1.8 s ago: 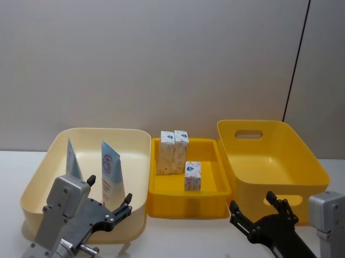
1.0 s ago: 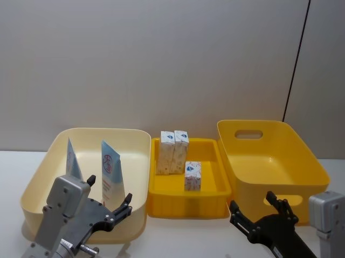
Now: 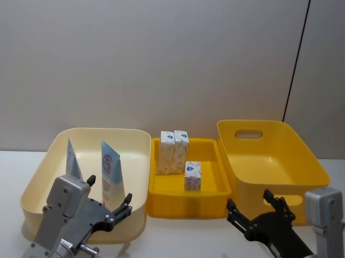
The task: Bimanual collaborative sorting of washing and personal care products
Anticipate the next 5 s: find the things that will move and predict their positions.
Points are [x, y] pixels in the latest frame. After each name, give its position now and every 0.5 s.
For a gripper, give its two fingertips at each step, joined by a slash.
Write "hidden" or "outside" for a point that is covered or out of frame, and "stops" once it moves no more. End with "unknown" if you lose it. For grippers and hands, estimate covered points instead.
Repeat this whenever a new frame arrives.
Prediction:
white and pink tissue pack: [192, 183] [192, 183] [192, 183] [192, 183] [192, 183] [192, 183] [192, 183] [188, 183] [185, 183] [185, 183] [187, 177]
robot's right gripper: [229, 201]/[265, 191] [217, 179]/[253, 171] [208, 168]/[245, 165] [198, 170]/[234, 165] [187, 168]/[223, 162] [180, 174]/[214, 168] [171, 178]/[204, 172] [169, 179]/[197, 174] [176, 179]/[189, 176] stops

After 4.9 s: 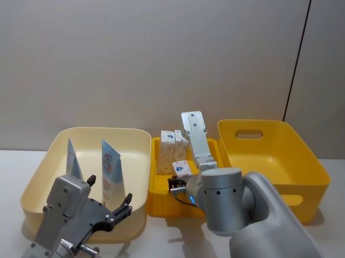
white and pink tissue pack: [185, 183] [197, 155] [210, 127] [225, 113] [245, 120] [264, 125] [278, 178] [283, 194] stops
robot's left gripper: [94, 176]/[129, 194] [94, 176]/[129, 194] [94, 176]/[129, 194] [94, 176]/[129, 194] [94, 176]/[129, 194] [94, 176]/[129, 194] [94, 176]/[129, 194] [94, 175]/[129, 194] [87, 168]/[122, 186] [66, 160]/[105, 176] [52, 165]/[91, 176]
robot's right gripper: [176, 178]/[189, 176] [174, 161]/[187, 159] [186, 122]/[200, 120] [223, 101]/[237, 100] [239, 115]/[252, 115] [260, 116]/[274, 115] [263, 116]/[287, 116] [261, 116]/[295, 117] stops

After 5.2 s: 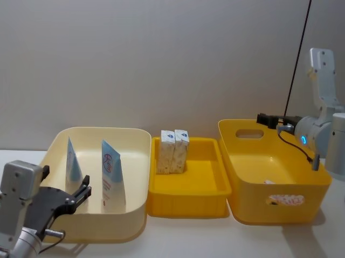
blue and white cleanser tube: [75, 180] [75, 180] [75, 180] [75, 181] [73, 180] [70, 177] [69, 176] [69, 176] [70, 176] [73, 169] [77, 147]
robot's left gripper: [47, 167]/[85, 177] [47, 165]/[84, 176] [49, 164]/[84, 176] [52, 162]/[85, 175] [57, 162]/[87, 175] [64, 164]/[82, 172] [67, 166]/[79, 171] [68, 166]/[78, 170] [68, 166]/[78, 170] [73, 161]/[83, 166] [78, 131]/[88, 138]

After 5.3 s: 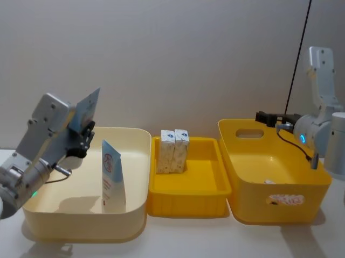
blue and white cleanser tube: [79, 131] [82, 109] [87, 94] [91, 86] [90, 80] [89, 75] [85, 77] [86, 81] [87, 82] [88, 83] [90, 83]
robot's left gripper: [80, 114]/[90, 121] [82, 90]/[93, 97] [86, 80]/[98, 86] [89, 75]/[100, 80] [92, 68]/[102, 72] [88, 64]/[98, 68] [84, 68]/[94, 71] [85, 72]/[94, 75] [87, 73]/[96, 76] stops
robot's right gripper: [261, 114]/[295, 115] [246, 103]/[279, 101] [221, 107]/[252, 100] [191, 128]/[219, 113] [165, 146]/[188, 124] [159, 130]/[183, 106] [147, 111]/[173, 86] [134, 122]/[158, 97] [125, 124]/[148, 99] [116, 132]/[138, 105] [109, 134]/[131, 107]

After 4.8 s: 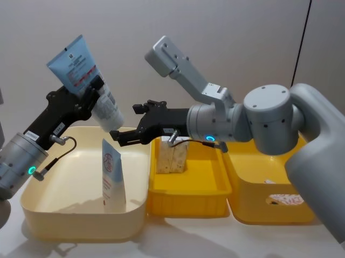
blue and white cleanser tube: [89, 83] [91, 83] [92, 83] [93, 84] [92, 84] [92, 84] [92, 84] [101, 78] [139, 62] [187, 57] [221, 73]
robot's left gripper: [88, 73]/[98, 76] [90, 74]/[99, 77] [91, 74]/[101, 77] [92, 75]/[101, 78] [92, 75]/[102, 78] [92, 75]/[101, 79] [91, 75]/[104, 79] [84, 72]/[111, 81] stops
robot's right gripper: [112, 134]/[133, 108] [105, 133]/[126, 106] [100, 134]/[120, 105] [98, 130]/[117, 100] [99, 123]/[113, 103] [99, 123]/[112, 103] [99, 122]/[112, 102] [107, 116]/[120, 97] [143, 97]/[158, 80] [191, 91]/[207, 76] [242, 104]/[260, 92]

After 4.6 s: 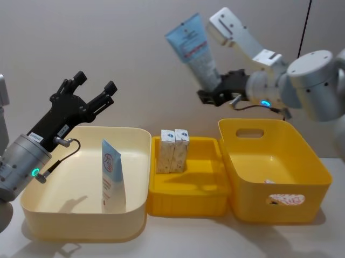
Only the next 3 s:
blue and white cleanser tube: [197, 56] [227, 77] [256, 97] [265, 121] [261, 148] [258, 164] [258, 164]
robot's right gripper: [201, 93]/[217, 78] [251, 109]/[269, 97] [272, 132]/[289, 123] [265, 133]/[281, 124] [258, 133]/[283, 119] stops

